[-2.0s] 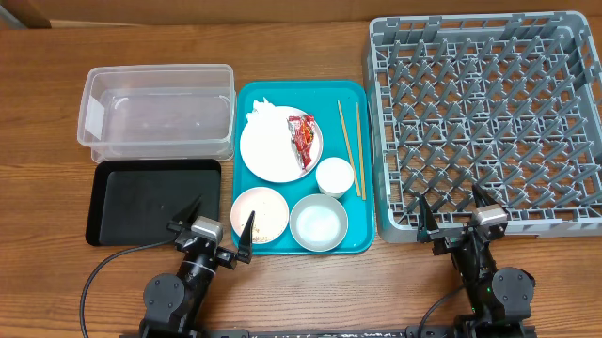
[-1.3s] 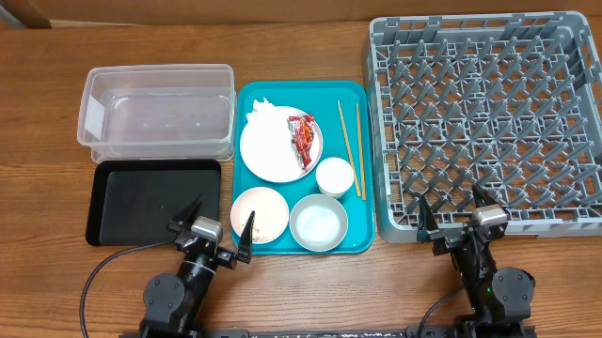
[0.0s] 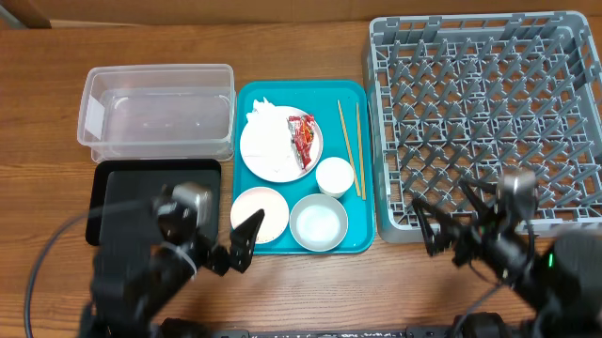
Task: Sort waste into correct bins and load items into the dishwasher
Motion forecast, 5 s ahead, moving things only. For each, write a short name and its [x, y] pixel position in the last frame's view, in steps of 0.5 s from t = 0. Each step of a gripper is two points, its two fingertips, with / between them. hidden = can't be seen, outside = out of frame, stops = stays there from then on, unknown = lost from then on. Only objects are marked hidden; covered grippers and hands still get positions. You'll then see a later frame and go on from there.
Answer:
white cup: [335, 177] [335, 177] [336, 177] [329, 160] [322, 143] [322, 150] [325, 159] [351, 159] [398, 160] [414, 196] [414, 204]
robot's left gripper: [214, 188]/[262, 210] [276, 172]/[312, 183] [315, 166]/[335, 170] [306, 158]/[306, 158] [306, 142]/[306, 142] [308, 151]/[308, 151] [315, 158]/[315, 158] [322, 162]/[322, 163] [283, 166]/[305, 161] [269, 172]/[297, 168] [264, 188]/[293, 186]
robot's right gripper: [414, 195]/[457, 176] [393, 171]/[425, 170] [388, 179]/[418, 179] [388, 180]/[418, 180] [345, 183]/[367, 158] [328, 187]/[348, 152] [328, 183]/[349, 147] [335, 183]/[345, 160] [417, 170]/[443, 176] [410, 195]/[440, 207] [403, 144]/[448, 161]

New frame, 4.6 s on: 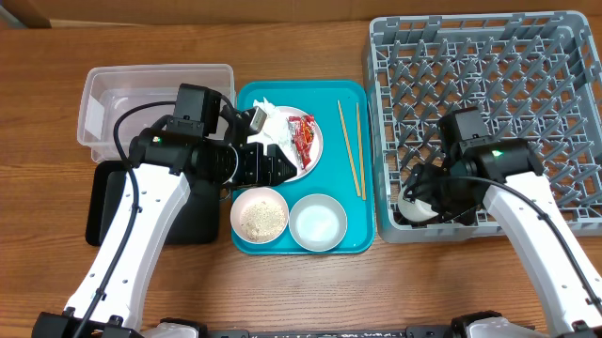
pink bowl: [260, 215] [260, 215] [260, 215] [257, 210] [233, 197] [200, 177] [191, 158] [196, 170] [224, 189] [244, 201] [255, 208]
rice: [262, 220] [262, 220] [262, 220] [258, 215] [230, 203] [192, 193] [182, 195] [185, 200] [183, 197] stops
robot's left gripper: [267, 175]/[295, 171] [263, 193]/[292, 192] [270, 194]/[293, 190] [285, 204]/[285, 204] [261, 187]/[261, 187] [202, 164]/[202, 164] [182, 147]/[182, 147] [189, 162]/[189, 162] [224, 179]/[224, 179] [265, 199]/[265, 199] [260, 209]/[284, 207]
robot's right gripper: [407, 196]/[444, 210] [405, 135]/[450, 149] [403, 153]/[447, 165] [402, 159]/[447, 170] stops

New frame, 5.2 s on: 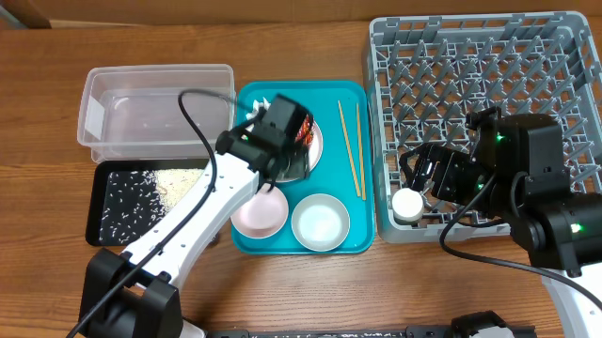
crumpled white napkin: [268, 131] [244, 104] [220, 77] [193, 95] [176, 125] stops
red wrapper: [301, 140] [301, 140] [301, 140] [301, 140] [301, 143] [271, 131] [210, 112] [174, 127] hidden hidden [174, 127]
robot's left gripper: [269, 162]/[301, 159] [261, 147]/[288, 147] [267, 128]/[268, 128] [201, 101]/[227, 94] [292, 135]/[315, 138] [289, 144]/[290, 144] [186, 99]/[213, 93] [231, 122]/[255, 122] [197, 158]/[232, 157] [168, 175]/[234, 171] [159, 177]/[225, 171]
robot's right gripper: [402, 161]/[447, 172] [402, 164]/[447, 176] [402, 165]/[448, 177] [402, 165]/[448, 177] [402, 167]/[448, 179] [402, 168]/[448, 180] [403, 168]/[448, 180] [404, 168]/[450, 179] [384, 171]/[429, 172] [374, 168]/[420, 168] [374, 168]/[420, 168]

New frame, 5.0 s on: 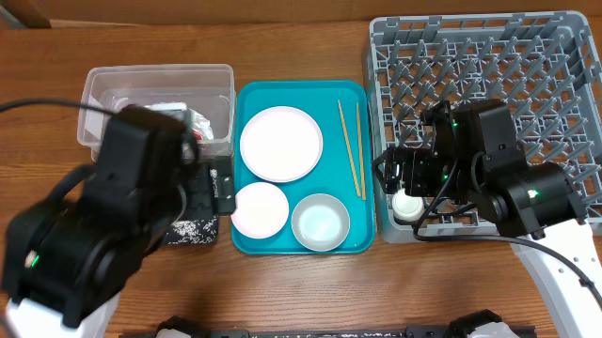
wooden chopstick: [349, 148] [349, 148] [349, 148] [349, 148] [349, 148] [349, 148] [349, 148] [349, 151] [348, 128] [377, 118] [396, 130]
robot's left gripper: [159, 177]/[225, 171] [144, 160]/[206, 164] [186, 187]/[239, 204] [200, 195]/[247, 211] stops
robot's right gripper: [374, 168]/[420, 168] [374, 168]/[420, 168] [374, 168]/[420, 168] [374, 168]/[420, 168] [374, 168]/[420, 168] [333, 173]/[369, 168] [334, 160]/[357, 156] [346, 170]/[353, 168] [350, 157]/[350, 156] [389, 125]/[391, 124] [347, 146]/[368, 141]

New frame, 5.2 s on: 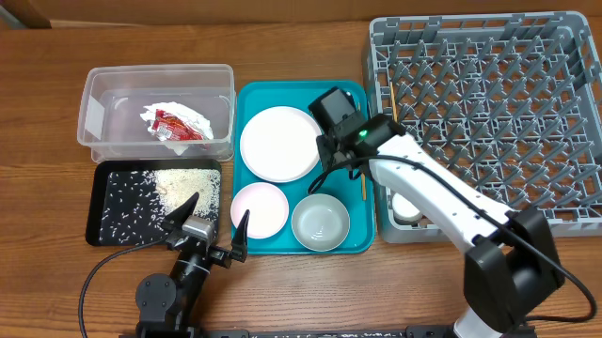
wooden chopstick: [361, 151] [361, 151] [359, 153] [355, 157] [351, 160] [365, 151] [392, 135] [397, 131] [397, 131] [397, 131] hidden
robot's right gripper: [332, 152]/[354, 147] [344, 166]/[364, 162] [348, 169]/[364, 165] [346, 166]/[365, 162] [354, 176]/[354, 175] [353, 130]/[353, 130] [388, 137]/[407, 135] [357, 155]/[380, 151] [339, 220]/[357, 213] [354, 214]/[355, 214] [419, 110]/[419, 110]

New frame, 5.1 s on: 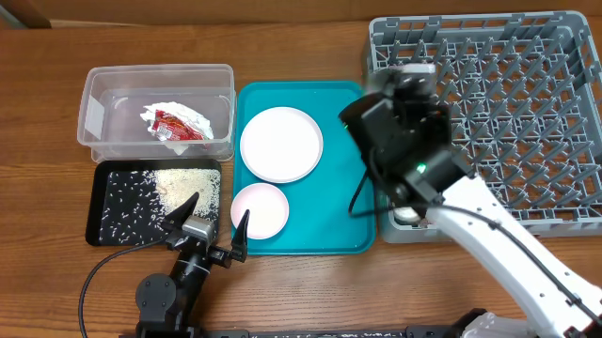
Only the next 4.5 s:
pink bowl: [260, 210] [260, 210] [260, 210] [260, 210] [260, 210] [276, 195] [296, 177] [316, 158] [461, 98] [549, 107]
grey bowl: hidden hidden [473, 105] hidden hidden hidden hidden [446, 136] stops
robot's right gripper: [444, 103]/[444, 103] [521, 112]/[521, 112] [494, 119]/[494, 119] [474, 141]/[486, 141] [445, 134]/[468, 137] [317, 162]/[340, 162] [289, 218]/[292, 217] [344, 171]/[344, 171] [513, 109]/[513, 109] [579, 134]/[579, 135]

